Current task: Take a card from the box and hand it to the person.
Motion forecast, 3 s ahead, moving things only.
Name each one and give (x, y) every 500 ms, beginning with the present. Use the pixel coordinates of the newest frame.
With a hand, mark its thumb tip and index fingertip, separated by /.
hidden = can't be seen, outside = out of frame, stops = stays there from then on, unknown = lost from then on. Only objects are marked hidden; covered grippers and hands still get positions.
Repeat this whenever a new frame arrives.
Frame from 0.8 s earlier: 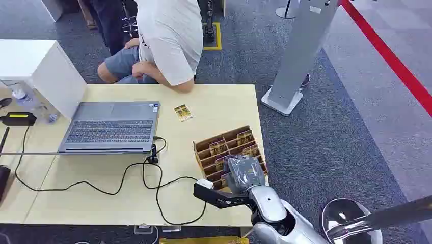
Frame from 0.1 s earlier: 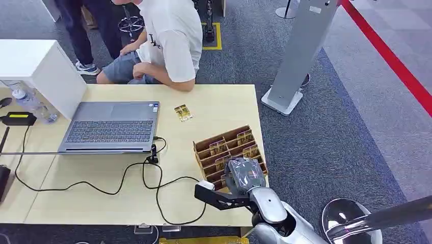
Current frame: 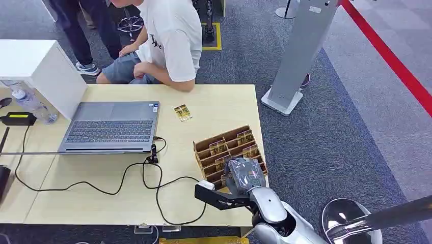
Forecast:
small yellow card: (229, 180) (229, 180) (229, 177) (229, 176) (232, 149) (231, 126) (226, 121)
cardboard box with dividers: (230, 160) (230, 160) (230, 159) (230, 158) (231, 154) stops
robot hand: (229, 181)/(227, 170) (230, 181)/(228, 173) (230, 178)/(228, 173) (230, 177)/(228, 172) (233, 150)/(232, 146) (232, 128)/(231, 123) (225, 123)/(225, 118)
human hand on the left: (125, 53)/(119, 56) (123, 55)/(117, 58) (114, 62)/(108, 63) (124, 85)/(120, 88) (156, 95)/(155, 103) (193, 99)/(194, 114) (215, 101)/(217, 120)

